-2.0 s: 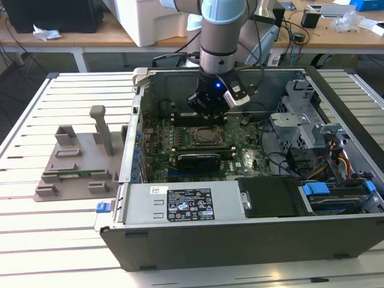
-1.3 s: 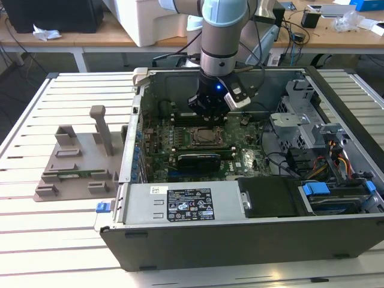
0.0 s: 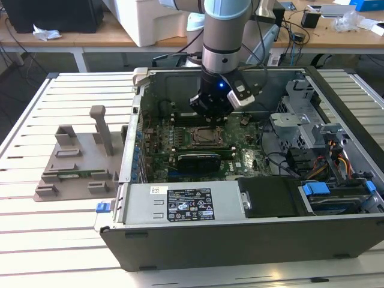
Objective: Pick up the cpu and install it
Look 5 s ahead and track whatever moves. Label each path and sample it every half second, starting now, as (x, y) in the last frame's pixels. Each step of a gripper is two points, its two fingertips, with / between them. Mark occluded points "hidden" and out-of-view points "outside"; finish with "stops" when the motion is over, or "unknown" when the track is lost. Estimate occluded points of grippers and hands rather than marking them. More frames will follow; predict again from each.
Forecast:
gripper: (212, 125)/(212, 125) (213, 132)/(213, 132) (213, 132)/(213, 132) (214, 126)/(214, 126) (214, 124)/(214, 124) (214, 124)/(214, 124) (214, 124)/(214, 125) (216, 132)/(216, 132) (216, 134)/(215, 134) (209, 139)/(208, 139) (204, 143)/(204, 143)

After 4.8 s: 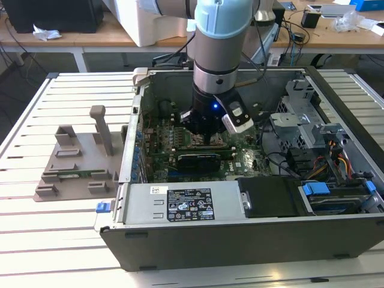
gripper: (206, 142)/(206, 142) (200, 144)/(200, 144) (193, 145)/(192, 145) (189, 146)/(188, 146) (187, 146)/(187, 146) (187, 145)/(187, 145) (187, 144)/(187, 144) (188, 143)/(188, 143) (190, 141)/(189, 141) (193, 142)/(193, 142) (199, 139)/(199, 139)

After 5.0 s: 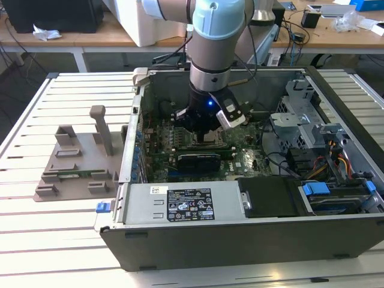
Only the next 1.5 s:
gripper: (199, 139)/(199, 139) (207, 135)/(206, 135) (207, 126)/(207, 126) (208, 120)/(208, 120)

